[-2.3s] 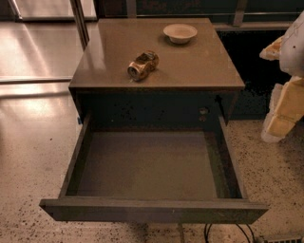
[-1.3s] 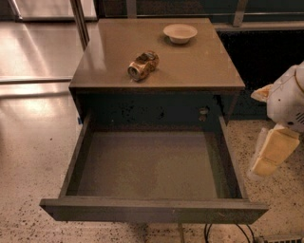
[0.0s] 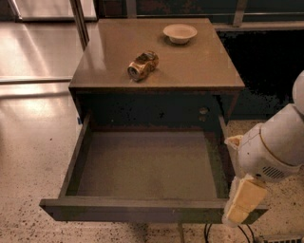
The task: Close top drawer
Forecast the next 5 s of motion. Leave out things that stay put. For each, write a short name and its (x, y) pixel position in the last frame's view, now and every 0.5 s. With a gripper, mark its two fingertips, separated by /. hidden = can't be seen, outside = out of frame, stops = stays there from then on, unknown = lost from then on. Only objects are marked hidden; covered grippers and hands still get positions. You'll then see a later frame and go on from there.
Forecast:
gray top drawer: (153, 170) (153, 170) (153, 170) (153, 170) (153, 170) (153, 170) (153, 170) (153, 158) (153, 158) (153, 149) (153, 141)
robot gripper: (226, 141)/(229, 224) (217, 162)/(220, 231) (209, 184)/(211, 238) (204, 201)/(207, 241) (203, 213)/(206, 241) (199, 220)/(200, 241) (195, 215)/(196, 241) (201, 198)/(199, 241) (199, 196)/(197, 241) (192, 182)/(189, 240) (186, 169)/(183, 229)

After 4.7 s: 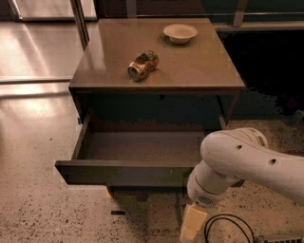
gray top drawer: (153, 146) (153, 139) (153, 137) (153, 135) (153, 129) (153, 127) (153, 122) stops
robot gripper: (190, 177)/(187, 239) (184, 164)/(181, 225) (183, 160)/(179, 219) (181, 155)/(177, 211) (178, 145)/(173, 198) (176, 140)/(171, 190) (178, 129)/(172, 176) (175, 134)/(169, 182) (171, 140)/(165, 187) (173, 134)/(167, 180) (174, 131)/(169, 176)

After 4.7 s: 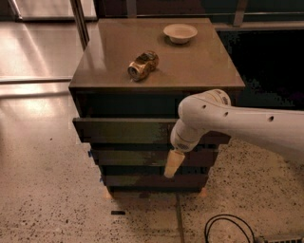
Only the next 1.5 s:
robot gripper: (174, 131)/(169, 176) (174, 131)/(169, 175) (174, 127)/(169, 170) (173, 123)/(169, 165)

